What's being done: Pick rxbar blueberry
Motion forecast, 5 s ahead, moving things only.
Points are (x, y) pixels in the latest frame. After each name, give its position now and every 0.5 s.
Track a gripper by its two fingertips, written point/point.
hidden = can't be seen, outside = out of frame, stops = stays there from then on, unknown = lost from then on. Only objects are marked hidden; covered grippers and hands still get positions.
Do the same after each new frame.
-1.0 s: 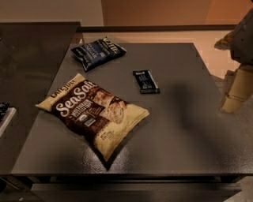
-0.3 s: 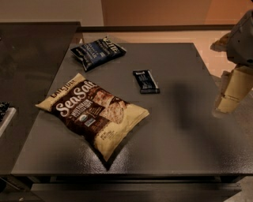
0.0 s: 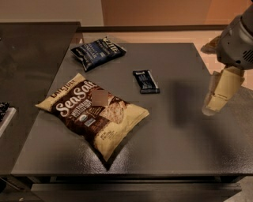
robot gripper: (206, 113)/(202, 50) (191, 109)/(188, 52) (176, 105)/(177, 52) (165, 101)/(168, 52) (160, 99)/(162, 52) (155, 97)/(157, 54) (151, 97)/(153, 57) (149, 99)/(151, 59) (147, 97)/(146, 65) (145, 94)/(144, 70) (144, 90)/(143, 72)

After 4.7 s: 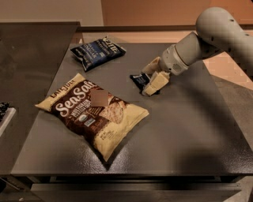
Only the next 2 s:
small dark blue snack bar: (145, 84) (143, 81) (143, 74) (144, 65) (145, 55)
robot gripper: (145, 94)/(143, 71) (144, 88)/(143, 72) (145, 77)/(144, 65) (146, 65)/(145, 55) (147, 52)/(147, 44)

